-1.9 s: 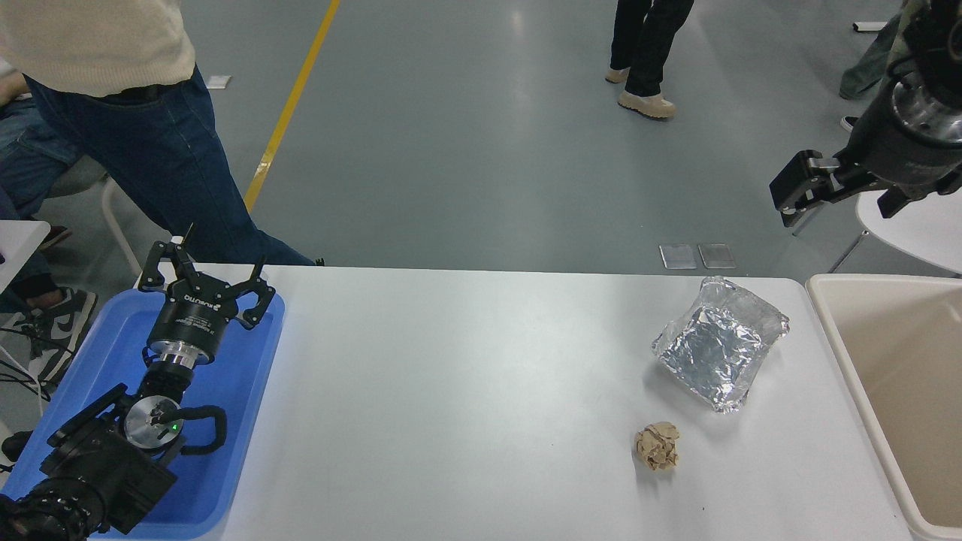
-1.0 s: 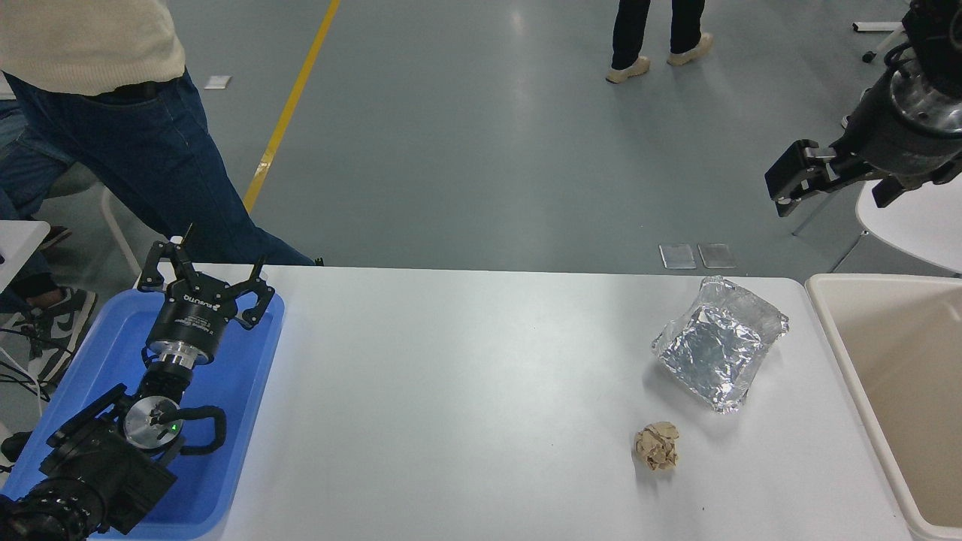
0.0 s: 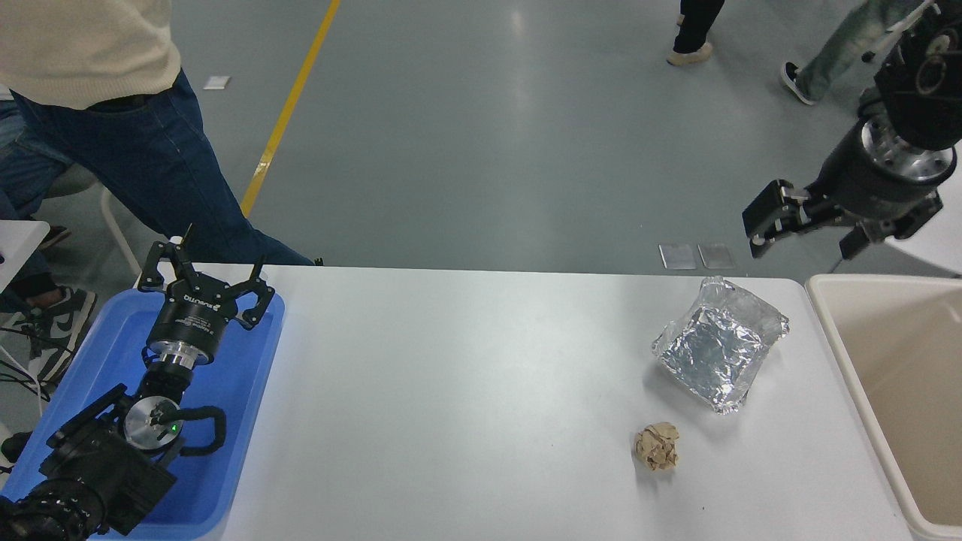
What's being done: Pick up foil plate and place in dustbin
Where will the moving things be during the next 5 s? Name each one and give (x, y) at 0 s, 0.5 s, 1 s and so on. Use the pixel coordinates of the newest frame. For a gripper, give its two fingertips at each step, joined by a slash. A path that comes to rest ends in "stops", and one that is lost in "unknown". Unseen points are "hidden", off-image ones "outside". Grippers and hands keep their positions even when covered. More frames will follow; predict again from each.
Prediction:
crumpled foil plate: (720, 343) (720, 343) (720, 343) (720, 343) (720, 343) (720, 344) (724, 342) (734, 318) (746, 304) (782, 254) (843, 219)
robot's right gripper: (762, 248)/(846, 250) (729, 303)/(800, 326) (746, 306)/(810, 334) (740, 333)/(795, 357) (742, 358)/(793, 382) (755, 378)/(756, 379) (745, 389)/(745, 389) (772, 356)/(772, 356) (802, 334)/(802, 334) (840, 279)/(840, 279) (904, 243)/(904, 243)

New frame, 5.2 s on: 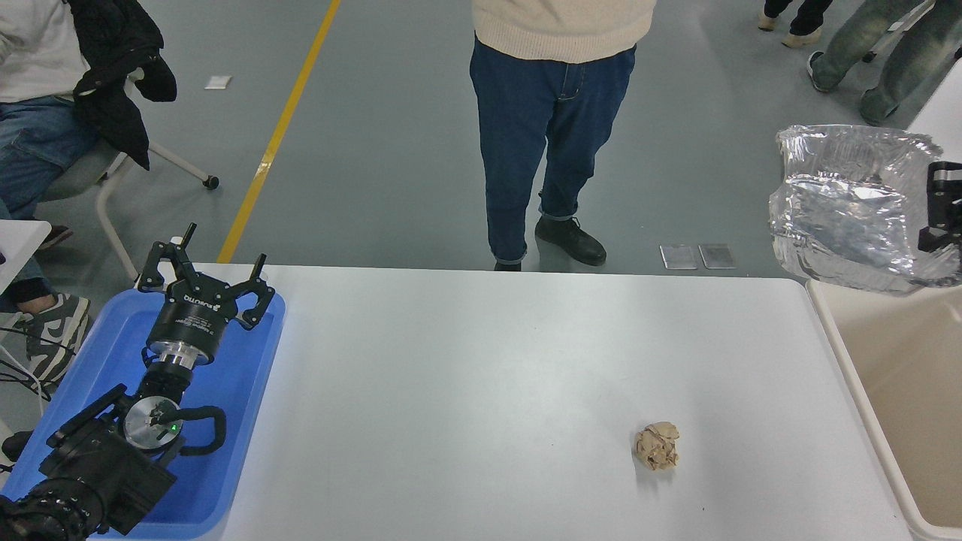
crumpled foil plate: (863, 207) (952, 215) hidden (957, 362) (956, 384) hidden hidden hidden hidden hidden hidden
robot's right gripper: (927, 239)/(927, 239) outside outside outside outside outside outside outside (937, 361)/outside (869, 315)/(956, 334) (849, 249)/(950, 243)

